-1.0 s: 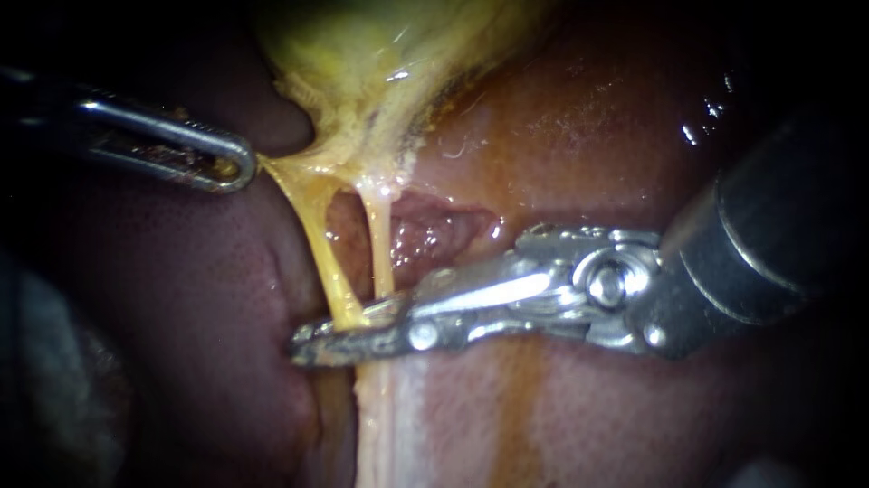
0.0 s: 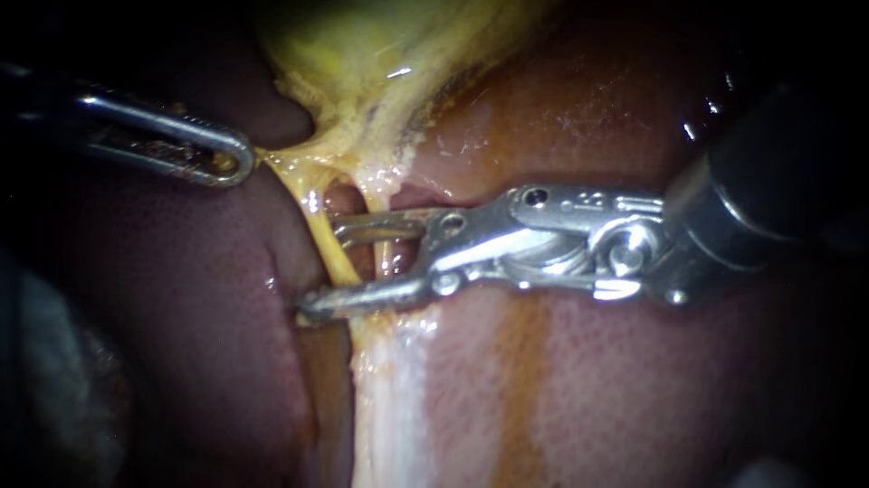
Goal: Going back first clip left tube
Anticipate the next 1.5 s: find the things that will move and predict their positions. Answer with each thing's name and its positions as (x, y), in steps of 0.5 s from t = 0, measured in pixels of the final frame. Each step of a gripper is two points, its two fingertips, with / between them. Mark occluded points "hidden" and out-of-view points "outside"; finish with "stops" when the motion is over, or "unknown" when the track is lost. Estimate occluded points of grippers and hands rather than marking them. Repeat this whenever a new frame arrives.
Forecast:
white surgical clip: (346, 305) (346, 308) (352, 313) (361, 321)
left gripper: (253, 157)/(250, 165) (252, 159)/(250, 167) (265, 166)/(263, 174) (282, 174)/(280, 182)
right gripper: (330, 229)/(300, 313) (419, 233)/(412, 330) (504, 226)/(503, 330) (520, 222)/(521, 328)

